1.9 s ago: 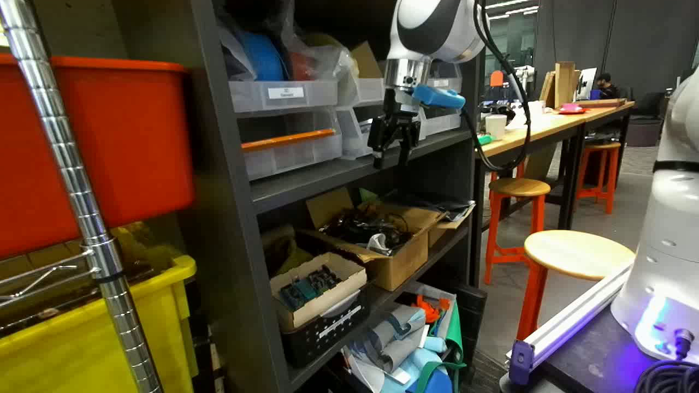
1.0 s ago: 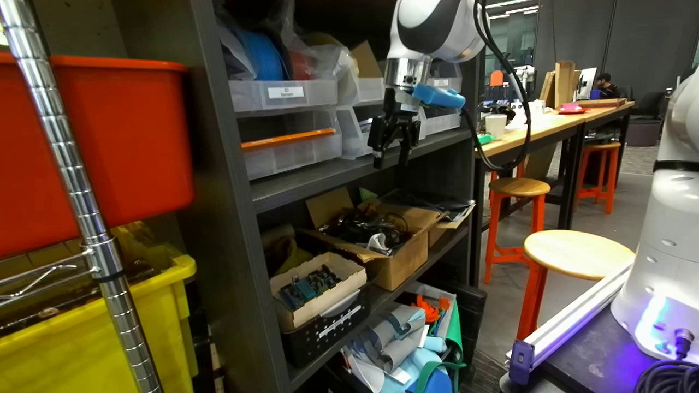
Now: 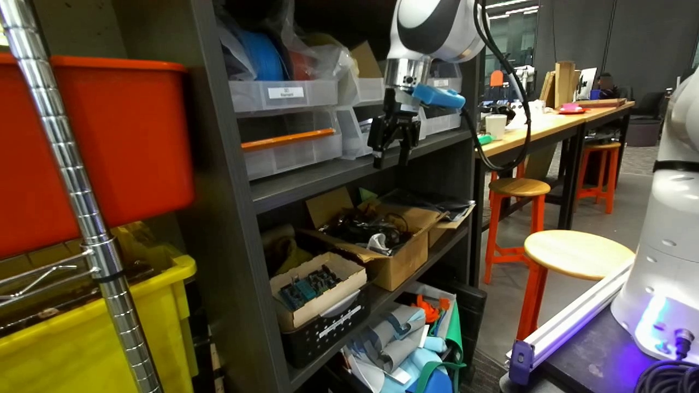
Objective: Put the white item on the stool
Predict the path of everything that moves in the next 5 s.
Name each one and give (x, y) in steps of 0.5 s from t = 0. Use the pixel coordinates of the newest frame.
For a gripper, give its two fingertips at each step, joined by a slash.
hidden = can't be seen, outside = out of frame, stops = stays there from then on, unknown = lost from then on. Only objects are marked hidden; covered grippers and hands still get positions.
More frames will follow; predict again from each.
gripper: (402, 166)/(379, 169) (402, 166)/(379, 169) (402, 166)/(379, 169) (402, 166)/(379, 169) (402, 166)/(379, 169) (403, 172)/(380, 176) (419, 193)/(394, 200) (419, 187)/(393, 194) (426, 191)/(402, 202) (433, 195)/(409, 208) (451, 193)/(428, 213)

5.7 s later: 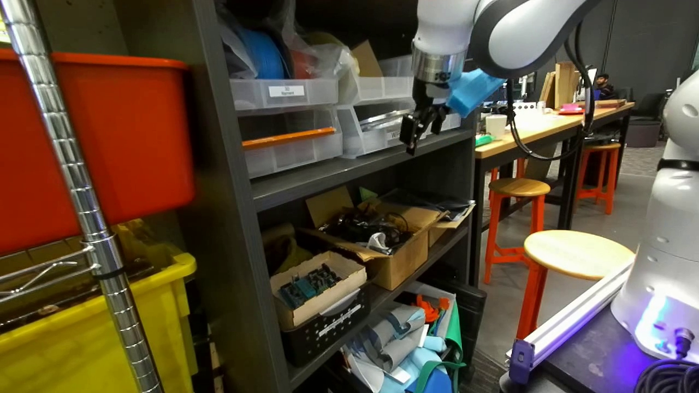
gripper: (433, 135)/(411, 153) (430, 94)/(407, 109) (441, 60)/(416, 68) (443, 46)/(415, 49) (440, 42)/(410, 41) (450, 56)/(419, 56) (450, 60)/(419, 60) (443, 59)/(413, 59) (429, 47)/(399, 49) (417, 34)/(388, 34) (437, 5)/outside

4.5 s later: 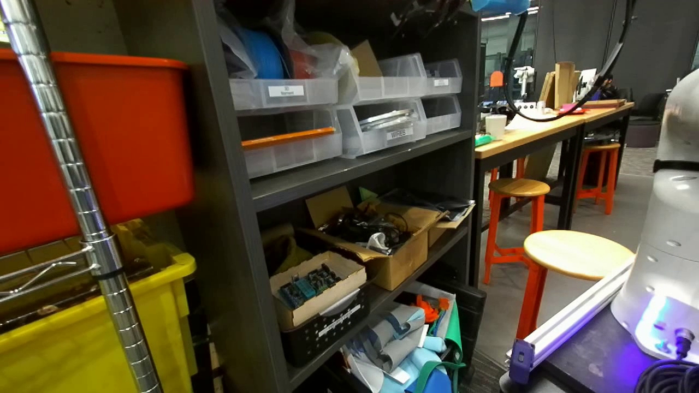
gripper: (418, 36)/(389, 36) (434, 7)/(403, 1) outside outside (463, 3)/outside outside outside outside outside outside outside

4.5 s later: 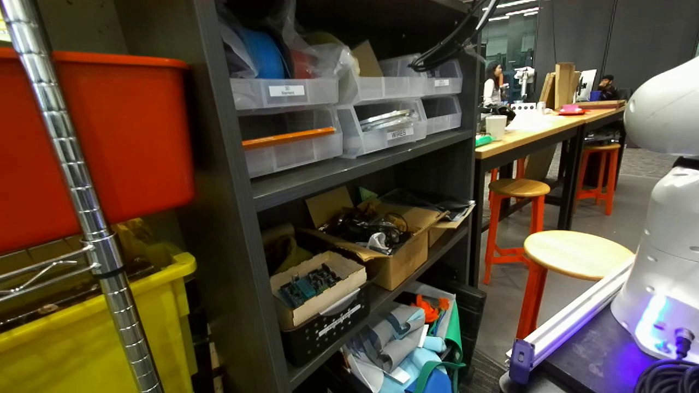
gripper: outside outside outside outside outside outside outside outside (464, 2)/outside outside outside

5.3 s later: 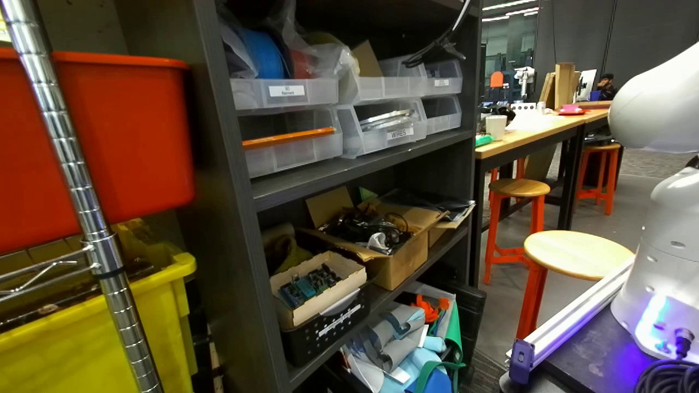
white translucent plastic container: hidden hidden hidden hidden hidden hidden hidden hidden hidden (546, 63) (552, 94)
gripper: outside outside outside outside outside outside outside (509, 6)/outside (524, 26)/(530, 15) (527, 63)/(532, 53) (530, 84)/(536, 76)

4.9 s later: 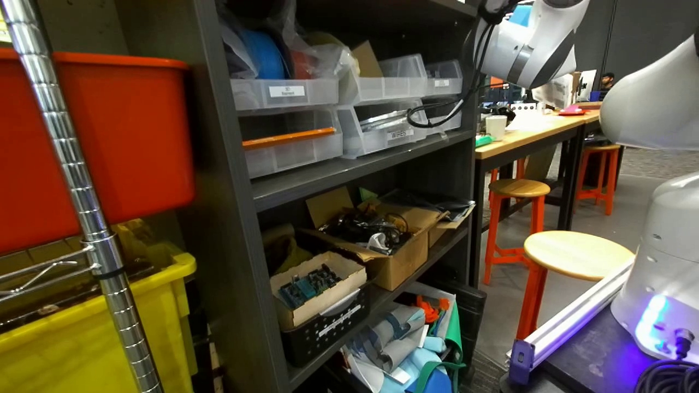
white translucent plastic container: (552, 90) (553, 105) (550, 119) (547, 133) (538, 145) (533, 160) (535, 178) (539, 195) (542, 211) (550, 217) (553, 223)
gripper: (530, 81)/(536, 71) (530, 97)/(536, 89) (535, 111)/(541, 104) (529, 125)/(534, 119) (520, 136)/(525, 130) (518, 150)/(523, 144) (521, 169)/(525, 164) (528, 184)/(532, 179) (535, 197)/(539, 192) (541, 203)/(546, 199) (545, 208)/(551, 204)

